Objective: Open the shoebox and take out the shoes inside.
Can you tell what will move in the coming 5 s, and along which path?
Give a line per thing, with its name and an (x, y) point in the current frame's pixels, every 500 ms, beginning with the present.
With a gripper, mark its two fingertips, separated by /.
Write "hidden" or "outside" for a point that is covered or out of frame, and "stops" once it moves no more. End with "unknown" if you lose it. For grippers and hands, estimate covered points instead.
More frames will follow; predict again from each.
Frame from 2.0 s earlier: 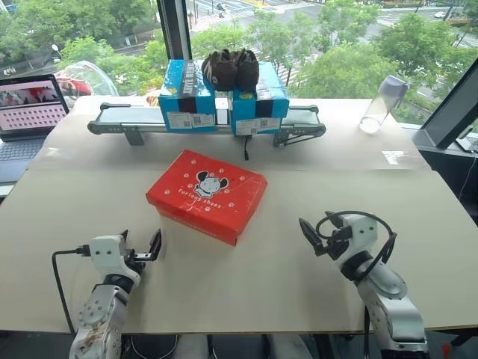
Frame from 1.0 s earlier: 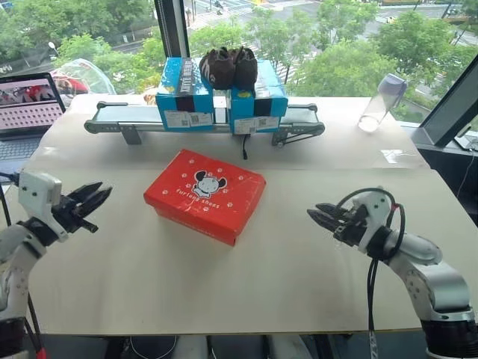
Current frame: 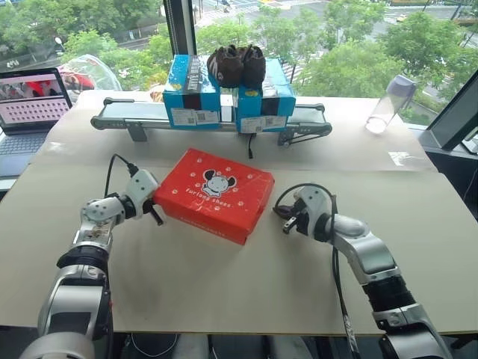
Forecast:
red shoebox: (214, 196) (235, 205) (235, 228) (235, 232) (235, 232) (235, 232) (231, 231) (227, 230) (226, 221) stops
left gripper: (171, 190)/(173, 194) (183, 203)/(186, 207) (179, 235)/(183, 239) (172, 226)/(177, 231) (148, 221)/(153, 229) (162, 169)/(169, 202) (158, 179)/(155, 222) (148, 197)/(136, 245) (142, 201)/(131, 257) (147, 215)/(142, 261) (151, 205)/(144, 250)
right gripper: (273, 209)/(277, 207) (275, 210)/(279, 208) (285, 221)/(289, 219) (293, 226)/(296, 223) (312, 220)/(316, 217) (325, 240)/(327, 239) (298, 244)/(300, 241) (275, 234)/(277, 231) (258, 162)/(261, 161) (269, 203)/(270, 188) (263, 222)/(267, 200)

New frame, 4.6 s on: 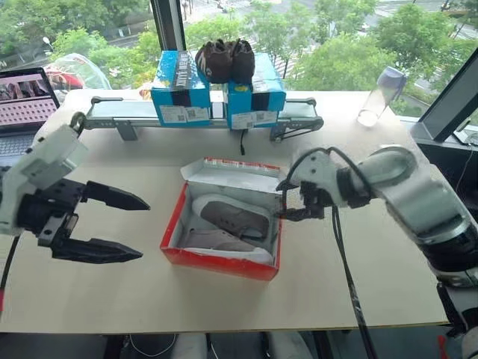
taupe sneaker with white sole: (232, 218) (232, 218) (231, 218) (230, 212) (223, 191) (237, 163) (319, 142) (335, 203) (336, 211) stops
left gripper: (150, 208)/(143, 255) (152, 204)/(144, 249) (153, 201)/(145, 243) (155, 199)/(145, 239) (158, 197)/(149, 238) (163, 197)/(154, 238) (175, 201)/(165, 240) (177, 201)/(169, 239) (169, 204)/(163, 241) (155, 209)/(152, 247) (142, 214)/(140, 252)
right gripper: (272, 215)/(276, 189) (261, 224)/(265, 202) (250, 232)/(254, 215) (244, 229)/(247, 218) (246, 198)/(248, 191) (263, 166)/(265, 162) (335, 160)/(336, 157) (351, 213)/(353, 211) (317, 222)/(321, 215) (258, 223)/(266, 210) (198, 225)/(210, 205)

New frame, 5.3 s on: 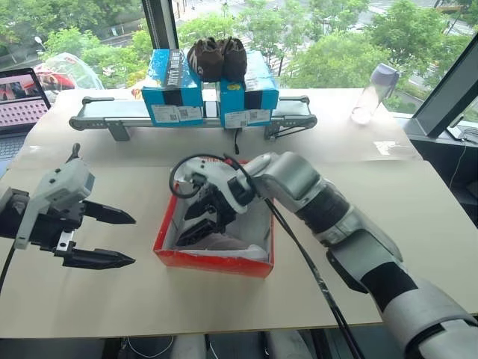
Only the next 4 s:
taupe sneaker with white sole: (221, 246) (221, 246) (220, 246) (200, 188) (245, 118) (377, 153) (404, 209) (376, 202) (376, 198)
left gripper: (136, 222)/(136, 260) (137, 222)/(137, 262) (140, 221)/(140, 260) (148, 216)/(147, 256) (161, 211)/(158, 249) (170, 210)/(165, 248) (172, 209)/(165, 246) (169, 209)/(163, 246) (164, 205)/(161, 242)
right gripper: (176, 245)/(184, 218) (181, 254)/(188, 231) (184, 237)/(186, 233) (179, 167)/(181, 163) (232, 76)/(235, 72) (370, 120)/(372, 117) (395, 178)/(398, 173) (350, 173)/(355, 165) (342, 167)/(347, 162)

